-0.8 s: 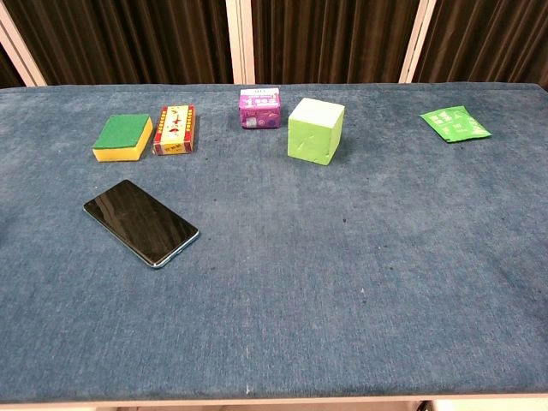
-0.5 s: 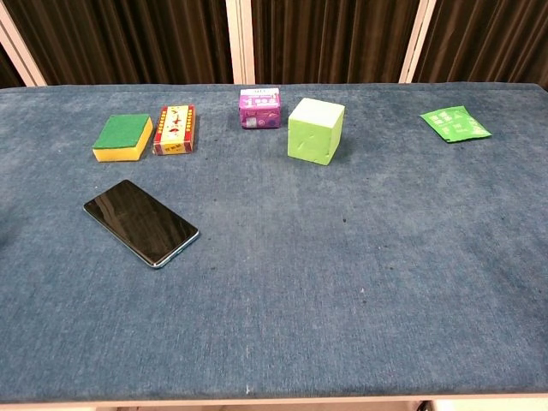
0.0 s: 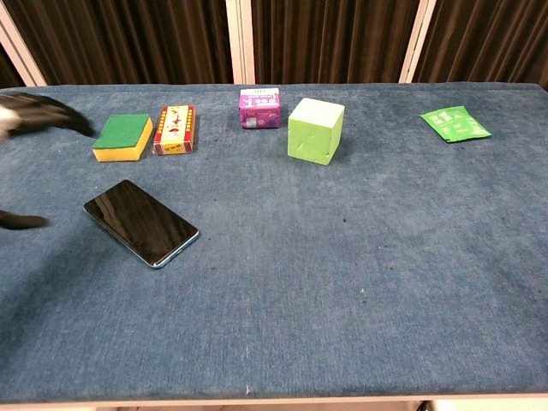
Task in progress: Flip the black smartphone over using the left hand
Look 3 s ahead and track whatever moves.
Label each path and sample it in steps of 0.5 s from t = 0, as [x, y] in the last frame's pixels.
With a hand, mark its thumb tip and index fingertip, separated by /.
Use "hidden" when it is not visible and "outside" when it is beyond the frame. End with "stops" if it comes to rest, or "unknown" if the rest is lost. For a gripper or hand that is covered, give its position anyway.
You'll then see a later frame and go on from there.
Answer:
black smartphone with light blue back: [140, 222] [140, 222] [142, 220] [144, 218] [145, 213] [151, 212] [165, 215]
left robot hand: [48, 223]/[94, 135] [126, 247]/[166, 187] [130, 250]/[168, 198] [135, 251]/[171, 207] [143, 231]/[167, 208] [151, 218]/[173, 208] [156, 198]/[186, 177]

